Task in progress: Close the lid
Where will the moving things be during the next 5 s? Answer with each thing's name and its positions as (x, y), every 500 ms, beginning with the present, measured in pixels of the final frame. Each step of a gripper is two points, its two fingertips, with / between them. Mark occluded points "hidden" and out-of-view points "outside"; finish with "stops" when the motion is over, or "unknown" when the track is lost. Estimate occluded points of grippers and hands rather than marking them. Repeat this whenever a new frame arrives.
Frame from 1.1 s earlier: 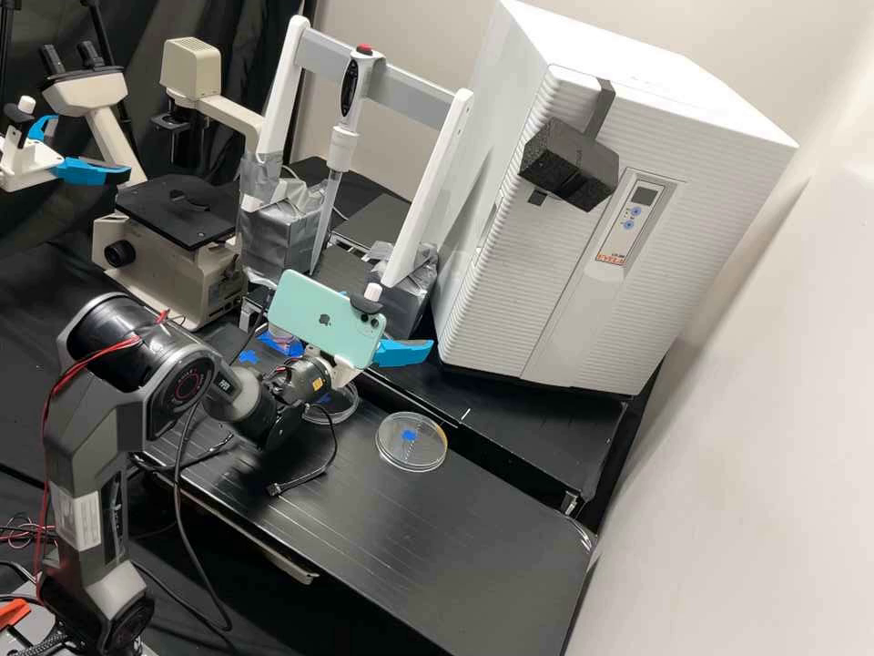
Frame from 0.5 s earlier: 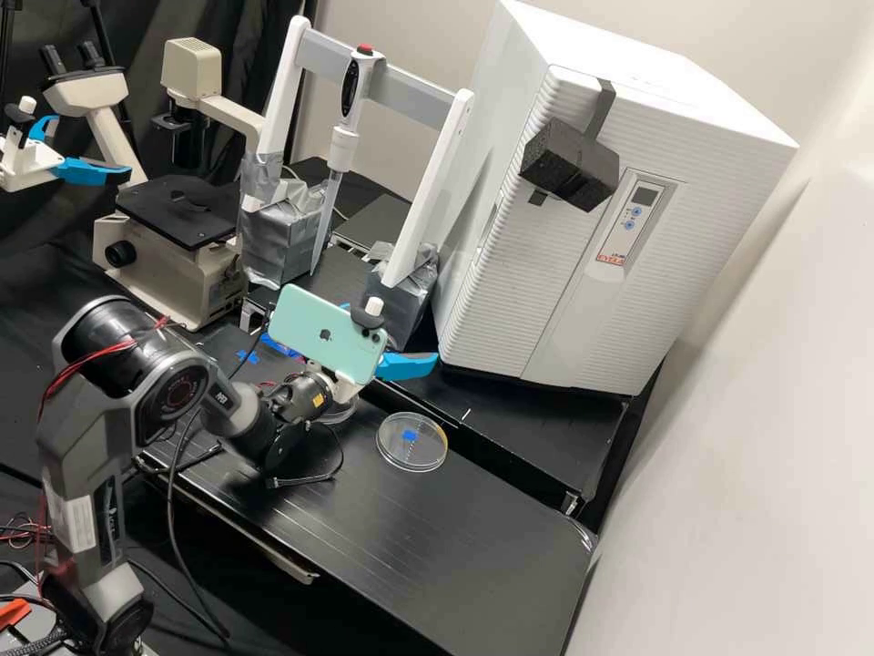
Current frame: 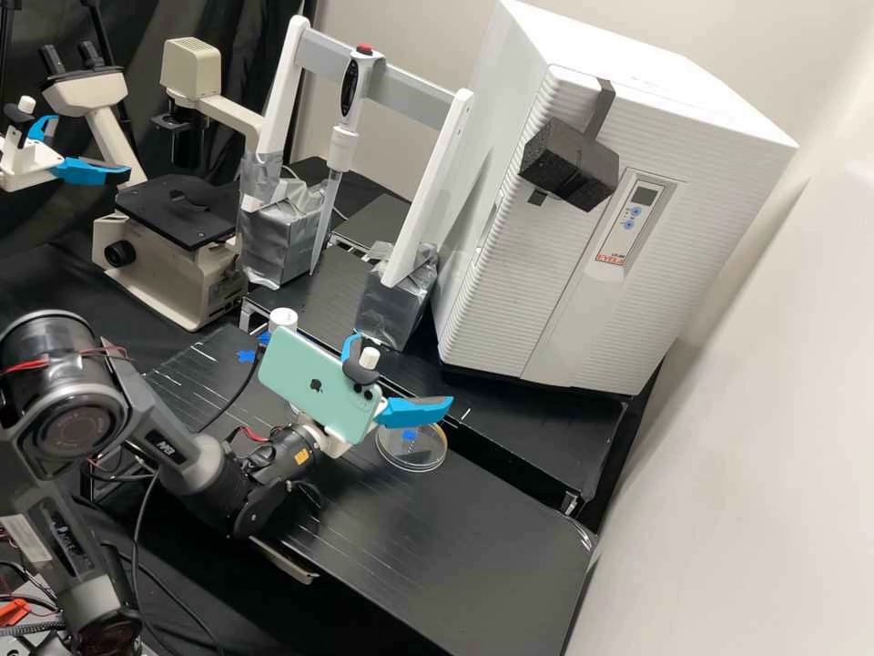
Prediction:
clear petri dish lid with blue tape: (411, 441) (411, 441) (411, 441) (411, 441) (411, 441) (411, 440) (412, 438) (414, 436) (378, 397) (338, 379) (328, 379)
robot's right gripper: (454, 415)/(372, 352) (459, 464)/(382, 392) (463, 477)/(388, 402) (461, 488)/(387, 414) (453, 468)/(403, 420) (454, 465)/(404, 416) (455, 465)/(405, 416) (458, 466)/(407, 413) (413, 419)/(357, 372) (388, 393)/(327, 355) (373, 394)/(311, 361)

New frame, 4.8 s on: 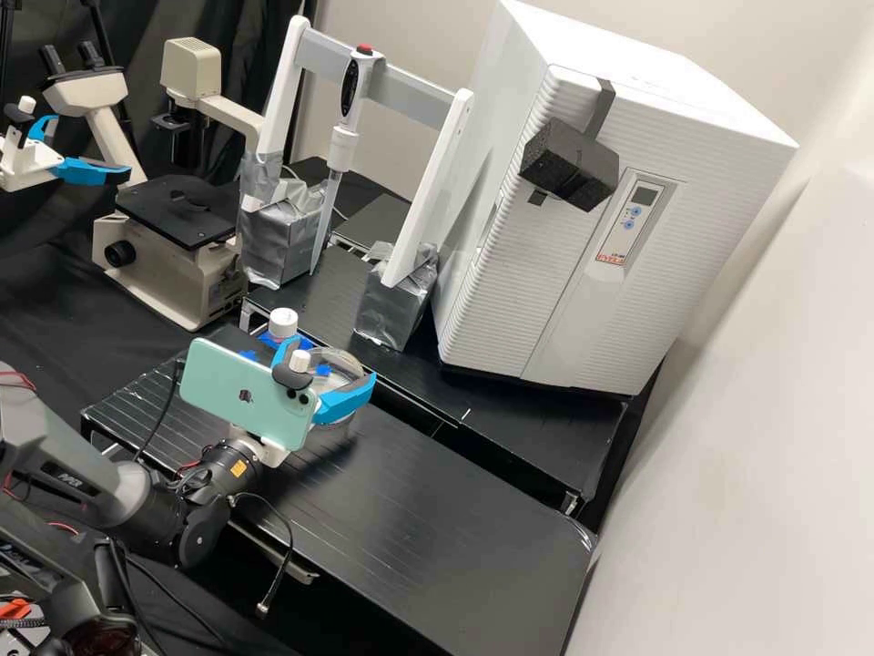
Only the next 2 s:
clear petri dish lid with blue tape: (329, 374) (325, 385) (343, 394) (324, 383) (326, 392)
robot's right gripper: (379, 390)/(317, 355) (375, 397)/(313, 366) (392, 414)/(333, 378) (374, 394)/(311, 363) (376, 408)/(315, 375)

